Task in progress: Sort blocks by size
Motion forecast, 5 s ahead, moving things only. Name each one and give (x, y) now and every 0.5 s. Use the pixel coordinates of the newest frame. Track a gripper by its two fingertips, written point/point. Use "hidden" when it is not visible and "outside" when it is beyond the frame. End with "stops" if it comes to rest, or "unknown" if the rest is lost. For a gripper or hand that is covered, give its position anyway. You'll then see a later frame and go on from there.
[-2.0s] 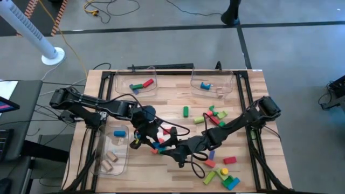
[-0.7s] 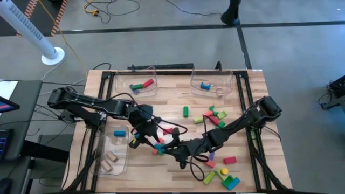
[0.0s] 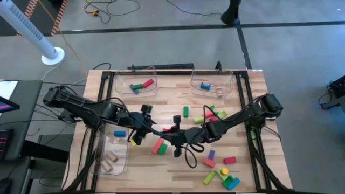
blue cylinder block: (159, 134) (159, 132) (159, 130) (158, 128) (159, 126) (158, 119) (151, 96) (139, 77) (139, 81) (139, 84) (138, 86)
robot's left gripper: (156, 125)/(154, 131) (155, 123)/(153, 130) (158, 124)/(156, 130) (158, 123)/(157, 127) (157, 123)/(157, 125) (156, 118)/(156, 120) (146, 94)/(146, 96) (133, 79)/(133, 81) (131, 86)/(132, 88) (132, 81)/(134, 84) (135, 84)/(136, 89)
robot's right gripper: (161, 137)/(161, 133) (160, 133)/(160, 129) (159, 132)/(160, 128) (158, 131)/(159, 127) (159, 129)/(159, 125) (161, 128)/(162, 121) (171, 127)/(173, 119) (176, 133)/(177, 126) stops

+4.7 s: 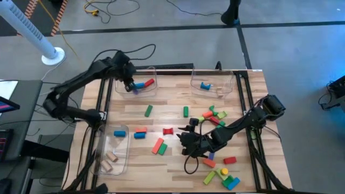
robot's left gripper: (132, 78)/(134, 81) (137, 93)/(138, 98) (144, 114)/(143, 119) (148, 125)/(147, 130) (153, 126)/(152, 131) (154, 130)/(153, 135) (157, 124)/(157, 129) (148, 126)/(148, 130) (142, 126)/(142, 131) (142, 128)/(142, 132) (149, 127)/(149, 128)
robot's right gripper: (177, 134)/(179, 128) (177, 135)/(179, 129) (178, 138)/(180, 131) (179, 138)/(180, 131) (179, 138)/(181, 131) (182, 137)/(183, 130) (183, 136)/(185, 130) stops

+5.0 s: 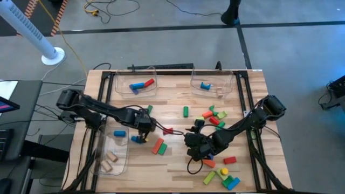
orange arch block: hidden hidden (163, 129) (165, 131) (167, 131) (168, 131) (168, 132) (170, 132) (175, 130) hidden hidden
robot's left gripper: (149, 127)/(149, 128) (160, 128)/(160, 129) (164, 130)/(164, 132) (167, 133)/(167, 134) (169, 132)/(169, 134) (170, 134)/(170, 136) (170, 134)/(170, 136) (170, 133)/(169, 137) (169, 129)/(166, 137) (160, 130)/(158, 138) (161, 136)/(159, 144)
robot's right gripper: (184, 135)/(186, 128) (180, 136)/(182, 129) (171, 135)/(173, 125) (166, 135)/(168, 124) (167, 137)/(168, 126) (167, 135)/(168, 126) (168, 134)/(169, 128) (169, 136)/(170, 129) (174, 133)/(175, 127) (180, 121)/(182, 115) (195, 97)/(198, 91)

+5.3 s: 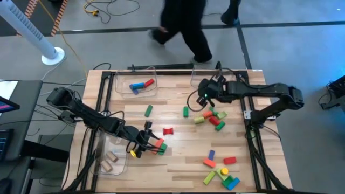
robot's right gripper: (202, 89)/(206, 85) (208, 83)/(212, 79) (213, 86)/(217, 83) (210, 86)/(216, 81) (205, 81)/(211, 76) (200, 97)/(204, 90) (201, 113)/(203, 104) (203, 124)/(205, 116) (210, 141)/(211, 132) (210, 151)/(212, 142) (220, 137)/(224, 128)

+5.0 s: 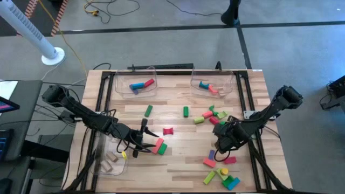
long lime green block: (209, 178) (209, 178) (209, 178) (209, 178) (209, 178) (209, 178) (209, 178) (208, 177) (205, 176) (203, 176) (202, 176)
robot's right gripper: (220, 137)/(224, 128) (210, 152)/(212, 143) (207, 167)/(207, 157) (205, 172)/(203, 162) (206, 177)/(203, 167) (210, 180)/(206, 171) (212, 179)/(208, 170) (212, 177)/(208, 168) (212, 179)/(208, 170) (209, 179)/(205, 170) (206, 177)/(205, 172)

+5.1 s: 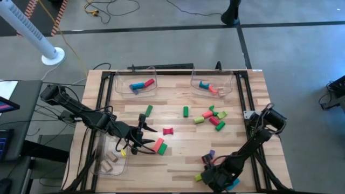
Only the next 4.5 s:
long lime green block: (202, 176) (180, 171) (158, 165) (136, 160) stops
robot's left gripper: (157, 132)/(155, 141) (158, 137)/(155, 145) (156, 145)/(152, 152) (154, 144)/(149, 151) (153, 144)/(148, 151) (149, 143)/(145, 150) stops
robot's right gripper: (206, 177)/(204, 172) (192, 168)/(191, 163) (175, 155)/(174, 152) (177, 152)/(176, 150) (183, 151)/(182, 147) (172, 142)/(170, 136) (165, 141)/(161, 134) (165, 144)/(160, 137) (164, 144)/(159, 137) (171, 146)/(168, 141)

